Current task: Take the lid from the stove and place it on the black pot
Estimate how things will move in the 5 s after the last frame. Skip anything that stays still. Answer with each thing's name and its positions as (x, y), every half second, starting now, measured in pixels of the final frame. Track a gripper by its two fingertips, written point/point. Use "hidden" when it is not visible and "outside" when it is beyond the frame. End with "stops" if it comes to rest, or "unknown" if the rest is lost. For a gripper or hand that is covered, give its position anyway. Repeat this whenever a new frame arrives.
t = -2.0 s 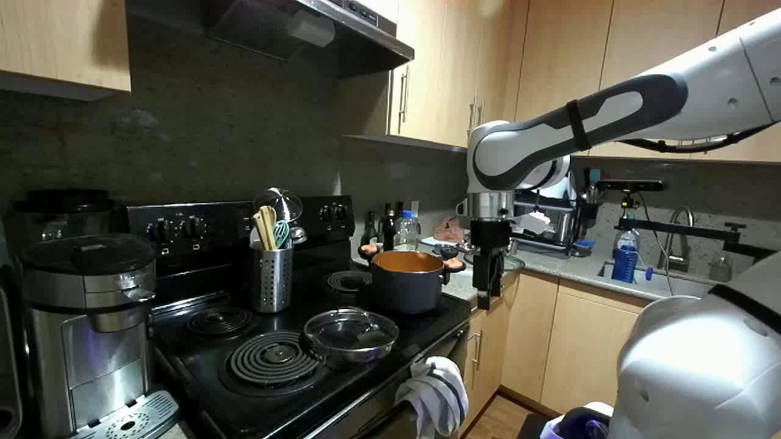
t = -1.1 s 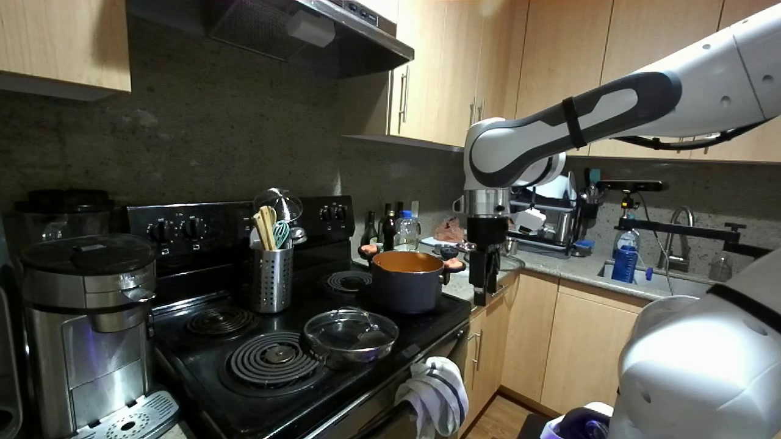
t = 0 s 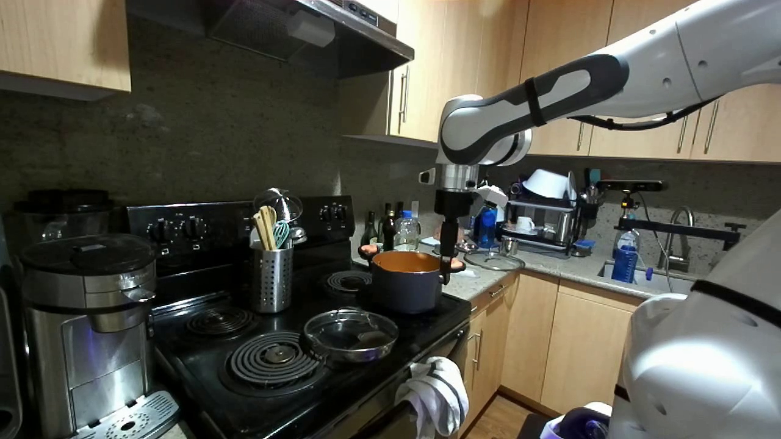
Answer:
gripper: (446, 259)/(444, 271) (436, 262)/(434, 274) (407, 269)/(402, 282) (390, 276)/(382, 293) (387, 283)/(378, 300) (373, 296)/(363, 311) (361, 303)/(350, 316) (356, 312)/(346, 324) (351, 314)/(347, 319) (349, 315)/(347, 318) (347, 311)/(346, 313)

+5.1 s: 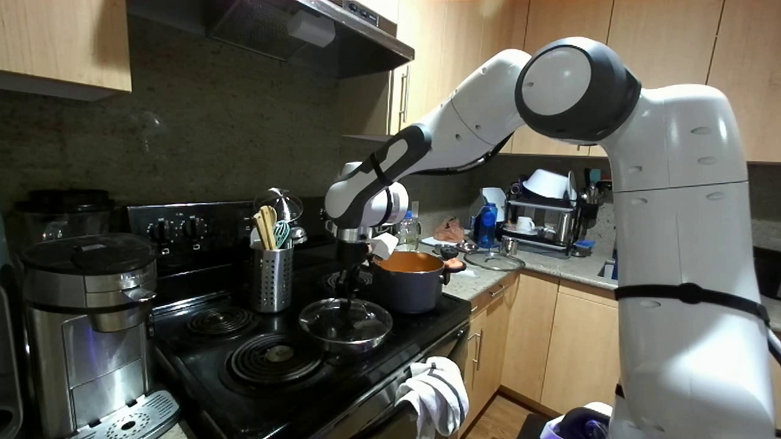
glass lid with metal rim: (345, 324) (351, 302) (355, 279) (361, 269) (366, 258) (371, 253) (371, 260) (376, 253) (381, 251) (386, 249) (391, 248)
gripper: (346, 306)/(345, 309) (350, 285)/(349, 287) (354, 263)/(353, 265) (362, 242)/(361, 244) (374, 230)/(372, 231) (373, 237)/(371, 239) (373, 246)/(371, 247) (379, 235)/(377, 237) (386, 233)/(382, 234) (388, 232)/(385, 232) (394, 232)/(390, 232)

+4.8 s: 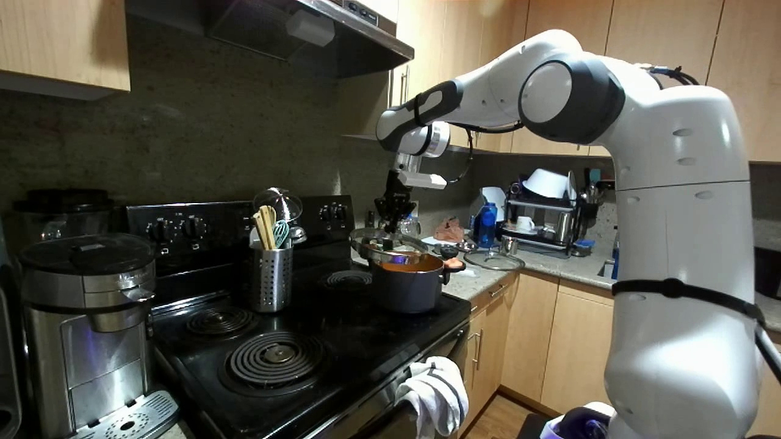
glass lid with metal rim: (389, 248) (395, 248) (400, 249) (403, 251) (405, 252) (406, 255) stops
gripper: (392, 232)/(388, 232) (396, 233)/(392, 233) (401, 234)/(397, 234) (411, 238)/(407, 238) (411, 239)/(407, 239) (411, 241)/(407, 241) (411, 242)/(407, 242) (411, 245)/(407, 245) stops

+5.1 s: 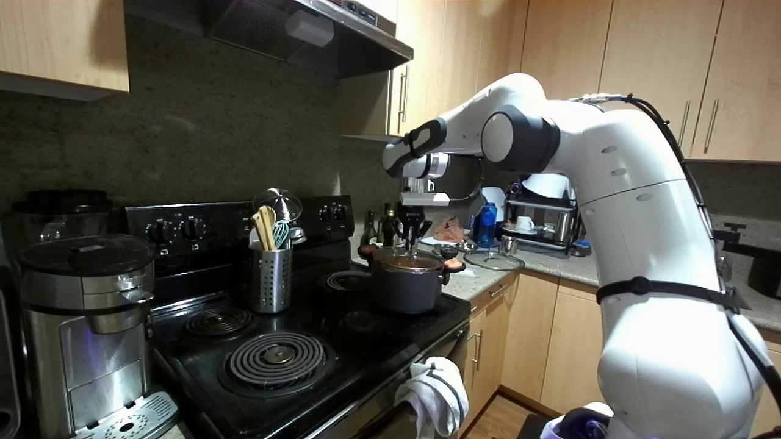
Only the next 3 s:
gripper: (412, 249)/(408, 249) (412, 250)/(407, 250) (413, 249)/(405, 249) (419, 237)/(396, 238) (407, 217)/(381, 218) (390, 212)/(365, 218) (388, 217)/(365, 226)

